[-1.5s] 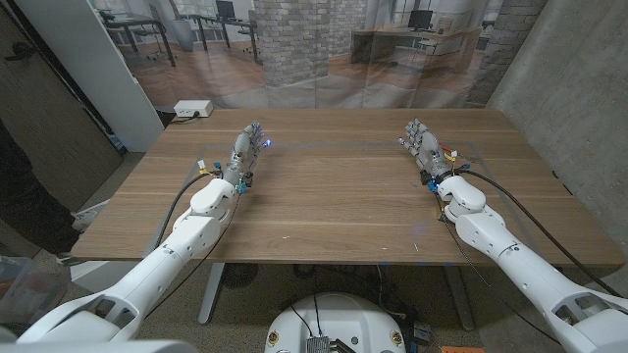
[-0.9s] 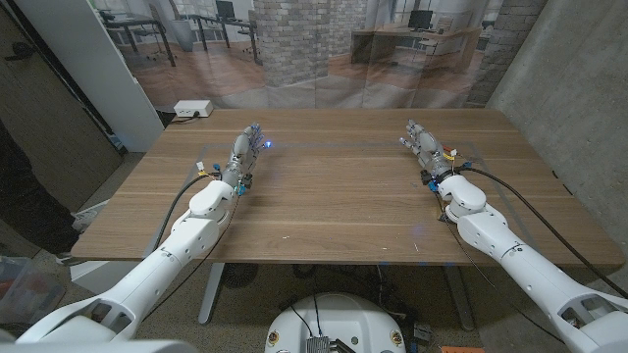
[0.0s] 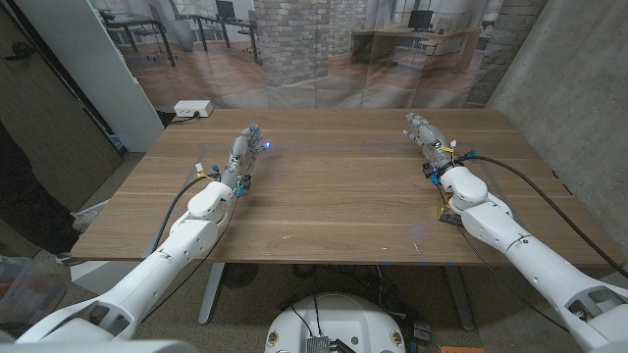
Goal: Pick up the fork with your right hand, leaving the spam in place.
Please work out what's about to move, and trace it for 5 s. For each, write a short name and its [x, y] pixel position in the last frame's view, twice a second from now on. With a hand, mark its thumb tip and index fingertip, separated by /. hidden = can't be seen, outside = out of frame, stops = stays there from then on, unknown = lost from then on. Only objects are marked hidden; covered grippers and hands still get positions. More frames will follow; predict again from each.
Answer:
right robot hand: [403, 132]/[407, 117] [405, 127]/[407, 112] [407, 123]/[406, 108] [410, 117]/[406, 104] [414, 112]/[407, 101] [416, 108]/[408, 98] [418, 105]/[411, 97] [420, 104]/[413, 98] [421, 104]/[415, 99] stops

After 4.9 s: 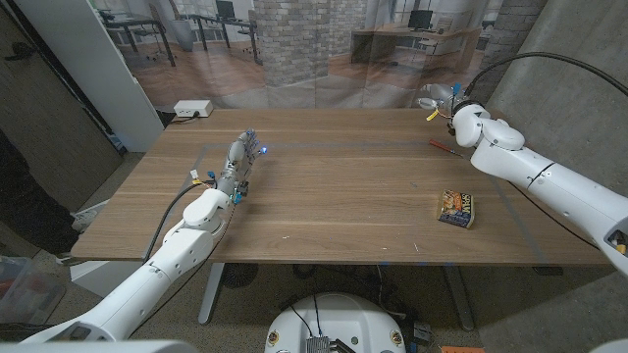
right robot hand: [422, 105]/[417, 101] [424, 106]/[419, 103] [426, 107]/[422, 105] [429, 108]/[423, 107] [432, 110]/[426, 109] [434, 111]/[429, 111] [437, 115]/[432, 117] [438, 118]/[434, 122] [439, 122]/[435, 127] [440, 129]/[435, 134] [441, 134]/[437, 137]

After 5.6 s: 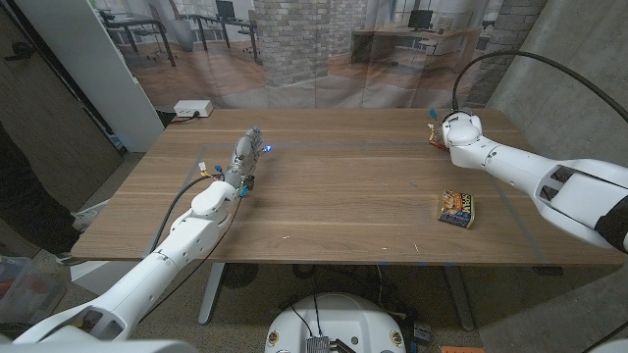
red-handled fork: [454, 152] [454, 152] [454, 152] [454, 152] [454, 152] [454, 151] [454, 149] [453, 147] [452, 141] [451, 133] [450, 125]
right robot hand: [443, 140]/[440, 140] [443, 145]/[442, 141] [443, 148]/[443, 142] [443, 149]/[444, 143] [443, 149]/[444, 144] [443, 148]/[444, 143] [443, 146]/[444, 140] [442, 144]/[443, 138] [440, 138]/[440, 132] [439, 130]/[438, 123] [438, 122]/[436, 115]

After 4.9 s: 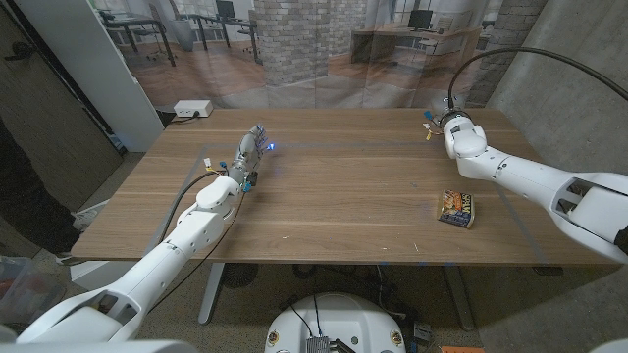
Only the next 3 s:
red-handled fork: [450, 126] [449, 120] [446, 114] [444, 108] [440, 103] [439, 97] [440, 93]
left robot hand: [273, 146]/[261, 126] [272, 146]/[260, 126] [271, 146]/[259, 126] [269, 145]/[256, 126] [266, 145]/[253, 125] [263, 144]/[249, 124] [260, 144]/[246, 124]
right robot hand: [439, 124]/[437, 117] [437, 117]/[434, 111] [435, 111]/[432, 104] [432, 105]/[429, 98] [429, 100]/[426, 93] [428, 95]/[424, 88] [429, 91]/[425, 84]

